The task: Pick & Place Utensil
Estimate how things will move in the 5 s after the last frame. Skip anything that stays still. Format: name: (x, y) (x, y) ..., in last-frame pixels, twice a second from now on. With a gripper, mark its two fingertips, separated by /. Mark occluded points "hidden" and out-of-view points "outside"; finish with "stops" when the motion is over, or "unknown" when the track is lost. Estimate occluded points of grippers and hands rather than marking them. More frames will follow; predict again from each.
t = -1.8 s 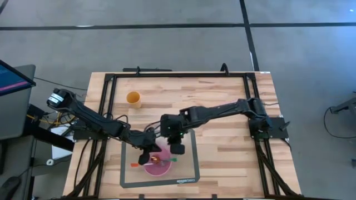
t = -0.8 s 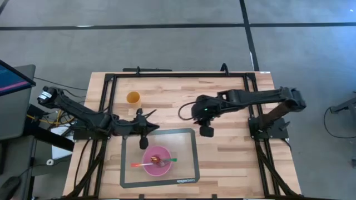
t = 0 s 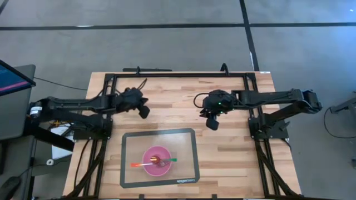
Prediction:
yellow cup: hidden (134, 100) (134, 100) (136, 101) (140, 102) (146, 107) (158, 122) (151, 132) (139, 133) hidden hidden
robot's left gripper: (148, 99)/(148, 99) (144, 95)/(144, 95) (140, 94)/(142, 97) (140, 99)/(143, 101) (142, 100)/(142, 101) (151, 109)/(152, 110) (159, 126)/(159, 127) (151, 135)/(151, 136) (140, 138)/(140, 138) (140, 142)/(140, 143) (139, 144)/(140, 146)

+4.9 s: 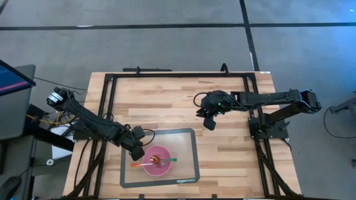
pink straw: (218, 110) (218, 110) (218, 110) (218, 110) (218, 110) (218, 110) (218, 110) (218, 110) (217, 108) (212, 105) (200, 102)
robot's left gripper: (139, 143)/(140, 145) (139, 143)/(140, 145) (142, 144)/(143, 145) (144, 142)/(145, 144) (150, 141)/(150, 143) (152, 139)/(152, 141) (153, 139)/(153, 141) (153, 138)/(153, 140) (153, 138)/(154, 140) (155, 136)/(155, 138) (159, 131)/(159, 133)
robot's right gripper: (196, 115)/(197, 113) (196, 115)/(197, 113) (196, 115)/(197, 113) (196, 115)/(197, 113) (208, 120)/(208, 118) (211, 122)/(212, 116) (221, 112)/(223, 106) (222, 110)/(223, 104) (222, 110)/(222, 110) (212, 114)/(212, 114) (203, 107)/(203, 107)

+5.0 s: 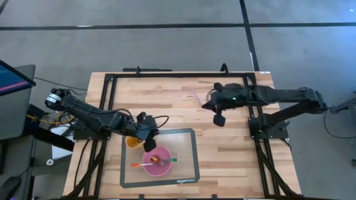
pink straw: (200, 102) (192, 108) (184, 113) (181, 115) (181, 115) (180, 115) (171, 118) (148, 122) (144, 127) (145, 129) (145, 131)
robot's left gripper: (159, 131)/(159, 133) (173, 125)/(173, 127) (177, 117)/(178, 120) (178, 117)/(179, 120) (178, 119)/(178, 119) (178, 119)/(178, 119) (171, 122)/(171, 122) (147, 125)/(147, 125) (143, 130)/(143, 130) (144, 133)/(144, 134) (144, 132)/(145, 135)
robot's right gripper: (203, 107)/(203, 107) (192, 116)/(192, 116) (178, 121)/(178, 121) (174, 121)/(174, 121) (174, 122)/(174, 122) (174, 125)/(174, 120) stops

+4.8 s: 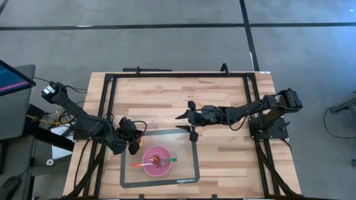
robot's left gripper: (143, 133)/(144, 134) (146, 130)/(147, 133) (144, 121)/(144, 124) (137, 114)/(137, 114) (142, 112)/(142, 112) (138, 114)/(138, 114) (139, 111)/(139, 111) (140, 113)/(140, 113) (140, 114)/(140, 114) stops
robot's right gripper: (175, 126)/(175, 119) (175, 124)/(175, 117) (192, 108)/(192, 104) (210, 102)/(210, 101) (219, 99)/(219, 99) (229, 100)/(229, 100) (226, 105)/(226, 105) (227, 107)/(227, 107) (223, 109)/(223, 109) stops

